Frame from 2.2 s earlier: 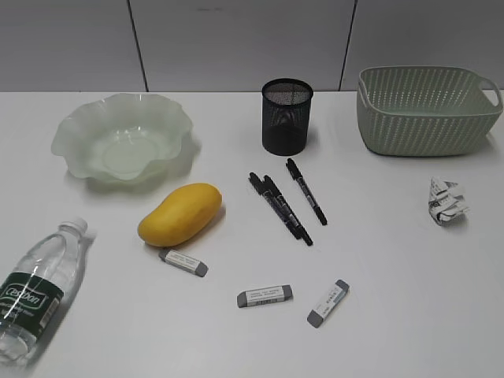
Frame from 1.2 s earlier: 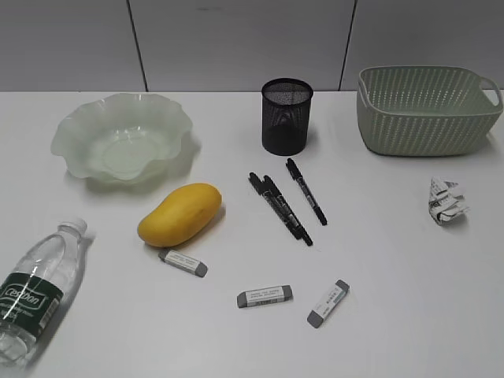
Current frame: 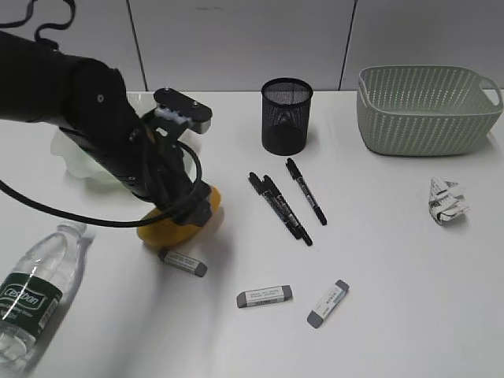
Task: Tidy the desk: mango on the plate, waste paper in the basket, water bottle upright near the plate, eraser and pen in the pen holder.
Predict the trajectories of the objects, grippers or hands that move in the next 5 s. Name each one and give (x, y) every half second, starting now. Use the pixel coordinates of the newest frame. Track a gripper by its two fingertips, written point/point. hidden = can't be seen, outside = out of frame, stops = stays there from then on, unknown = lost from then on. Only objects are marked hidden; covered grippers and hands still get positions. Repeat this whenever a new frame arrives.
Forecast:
yellow mango: (180, 214) (181, 212) (186, 173) (172, 133) (127, 109) (142, 131) (143, 135) stops
crumpled paper: (447, 202) (447, 202) (447, 202) (447, 202) (447, 202) (447, 202) (447, 202) (447, 202) (447, 202) (447, 202) (450, 192)
robot's left gripper: (171, 196)/(202, 217) (170, 200)/(199, 222) (171, 201)/(200, 221) (158, 84)/(194, 100) (108, 109)/(142, 118) (94, 91)/(135, 102) outside outside stops
robot's right gripper: outside outside outside outside outside outside outside outside outside outside (445, 198)/(491, 199)

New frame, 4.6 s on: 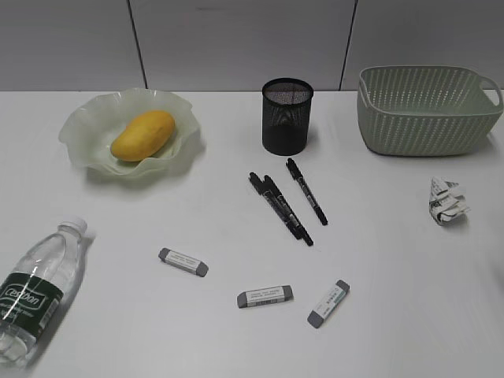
crumpled paper: (447, 202) (451, 189) (455, 177) (443, 116) hidden hidden hidden hidden hidden hidden hidden
water bottle with green label: (38, 290) (38, 290) (38, 290) (38, 290) (38, 290) (38, 290) (38, 290) (39, 287) (41, 283) (43, 279) (39, 232)
robot's left gripper: outside outside outside outside outside outside outside outside outside/(50, 230) (33, 256)/(76, 269) (39, 177)/(72, 183)
robot's right gripper: outside (440, 185)/(487, 186) (441, 197)/(455, 197) (472, 46)/(473, 46) (419, 72)/(460, 66) outside outside stops

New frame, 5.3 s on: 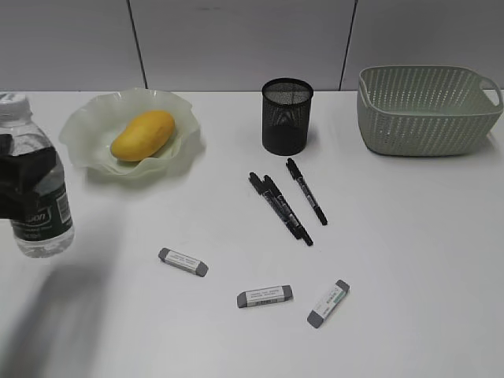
water bottle with green label: (33, 180) (66, 179) (76, 192) stops
black marker pen: (306, 191) (306, 191) (306, 191) (306, 191) (306, 191) (306, 191) (306, 191) (306, 191) (306, 191) (304, 160) (299, 73)
robot's left gripper: (11, 143)/(46, 154) (55, 163)/(86, 171) (56, 158)/(94, 171) (4, 113)/(43, 116) outside stops
robot's right gripper: outside outside outside outside outside outside (470, 204)/outside (307, 163)/(332, 161) (287, 165)/(306, 159) (293, 178)/(304, 174) (286, 101)/(294, 99)

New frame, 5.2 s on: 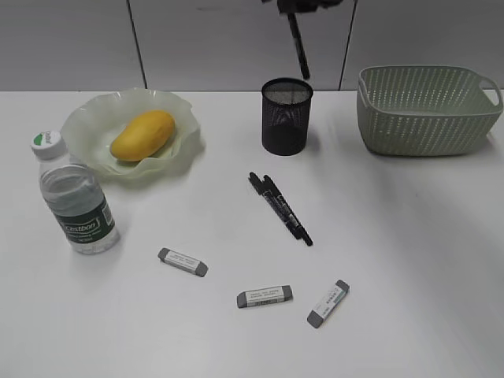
black marker pen: (297, 38) (286, 46) (273, 74) (271, 82) (274, 91) (277, 103) (279, 109) stops
robot's left gripper: outside outside outside outside outside outside outside outside (174, 162)/(198, 165) (253, 176)/(276, 176) (282, 175)/(305, 171)
robot's right gripper: outside (282, 32)/(290, 31) (271, 54)/(299, 48) (310, 21)/(346, 9) (353, 35)/(388, 21) (487, 229)/outside outside stops

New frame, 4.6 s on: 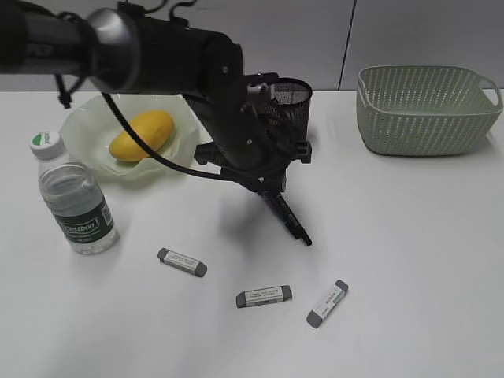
black marker pen: (287, 209) (287, 209) (289, 210) (294, 211) (304, 192) (312, 118) (320, 43) (310, 33) (304, 37) (291, 80) (287, 102)
robot's left gripper: (258, 183)/(281, 183) (283, 178)/(306, 173) (280, 198)/(303, 193) (287, 201)/(307, 196) (297, 206)/(304, 205) (300, 193)/(304, 193) (347, 1)/(352, 2) (301, 19)/(305, 20) (303, 38)/(307, 38) (295, 50)/(305, 52) (276, 33)/(299, 37)

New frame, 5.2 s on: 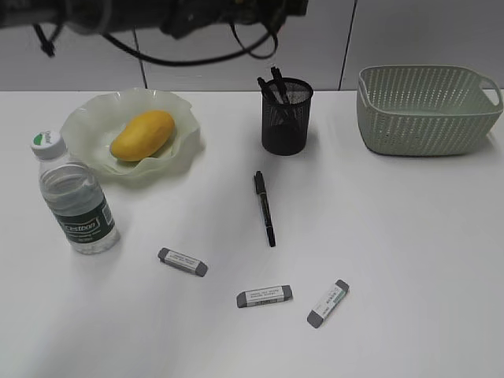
black marker pen: (265, 209) (265, 209) (265, 209) (265, 209) (265, 209) (265, 209) (265, 209) (257, 172) (271, 91) (303, 32) (295, 50)
robot's left gripper: outside outside/(177, 4) outside outside stops
robot's right gripper: outside outside outside outside outside (309, 163)/(336, 158) (250, 191)/(274, 186) (268, 203)/(273, 202) (254, 1)/outside (305, 13)/(311, 13) (289, 71)/(301, 68)

